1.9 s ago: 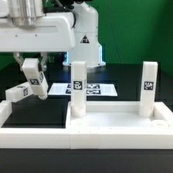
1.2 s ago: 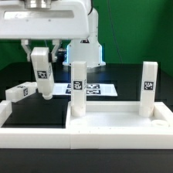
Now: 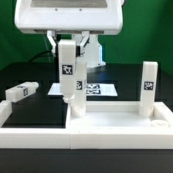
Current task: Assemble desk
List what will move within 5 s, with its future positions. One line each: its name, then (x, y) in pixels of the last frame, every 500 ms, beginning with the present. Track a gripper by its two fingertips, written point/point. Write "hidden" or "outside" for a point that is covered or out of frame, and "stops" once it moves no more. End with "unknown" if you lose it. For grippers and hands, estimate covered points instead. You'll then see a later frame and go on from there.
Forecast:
white desk leg: (68, 70) (95, 67) (122, 69) (135, 73) (147, 76) (160, 80) (162, 84) (163, 88) (164, 90) (164, 93) (164, 93)
gripper: (60, 55)/(75, 55) (85, 53)/(100, 52) (114, 55)/(130, 54) (132, 52)/(148, 51) (135, 58)/(151, 58) (152, 63)/(167, 62) (156, 66)/(171, 66) (157, 71)/(171, 71) (158, 72)/(171, 73) (159, 76)/(171, 76) (158, 77)/(171, 77)

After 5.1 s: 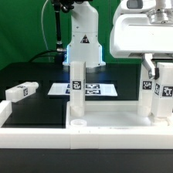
white desk leg: (164, 94) (161, 96) (159, 97) (159, 97) (159, 97) (159, 97) (159, 97) (159, 97) (158, 97) (155, 96) (155, 97)
white desk top: (116, 118) (115, 117) (115, 117) (115, 117) (115, 117) (115, 117) (115, 117) (115, 117) (115, 117) (111, 116) (112, 115)
gripper: (158, 77)/(171, 77) (154, 79)/(168, 79) (144, 71)/outside (142, 59)/outside (141, 65)/outside (143, 66)/outside (142, 71)/outside (140, 78)/(171, 76) (144, 79)/(169, 77) (149, 78)/(164, 78) (150, 78)/(166, 80)

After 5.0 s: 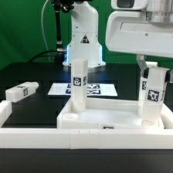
white desk leg: (155, 97) (156, 97) (157, 98) (157, 98) (157, 98) (157, 98) (157, 98) (157, 98) (159, 98) (159, 98) (162, 98)
white desk top: (112, 115) (112, 116) (113, 116) (113, 116) (113, 116) (113, 116) (113, 116) (113, 116) (113, 117) (114, 117) (117, 118)
gripper: (150, 78)/(166, 80) (152, 77)/(165, 81) (152, 78)/(159, 81) (158, 78)/(159, 81) (157, 77)/(167, 83) (149, 77)/outside (143, 79)/outside (142, 80)/outside (151, 81)/(171, 82) (152, 81)/(168, 82) (157, 81)/(171, 83)

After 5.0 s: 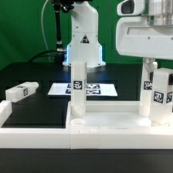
gripper: (157, 81)/(171, 83) (158, 81)/(168, 84) (165, 81)/(166, 84) (166, 81)/(168, 86) (159, 81)/outside (150, 81)/outside (149, 81)/outside (157, 82)/outside (158, 82)/(171, 84) (161, 82)/(170, 85) (160, 81)/(171, 86)

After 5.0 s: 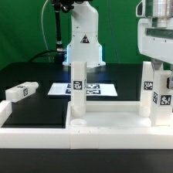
gripper: (160, 81)/(171, 86) (153, 80)/outside (146, 82)/outside (150, 84)/outside (153, 84)/outside (159, 84)/outside (157, 84)/(171, 86) (157, 83)/(169, 86) (159, 83)/(167, 86) (154, 81)/outside (149, 82)/outside

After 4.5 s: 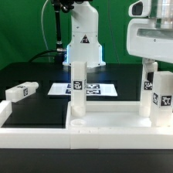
gripper: (154, 81)/outside (149, 82)/outside (151, 83)/outside (153, 84)/outside (160, 84)/outside (158, 84)/outside (158, 83)/outside (156, 83)/(167, 85) (160, 83)/(165, 86) (154, 82)/outside (149, 83)/outside

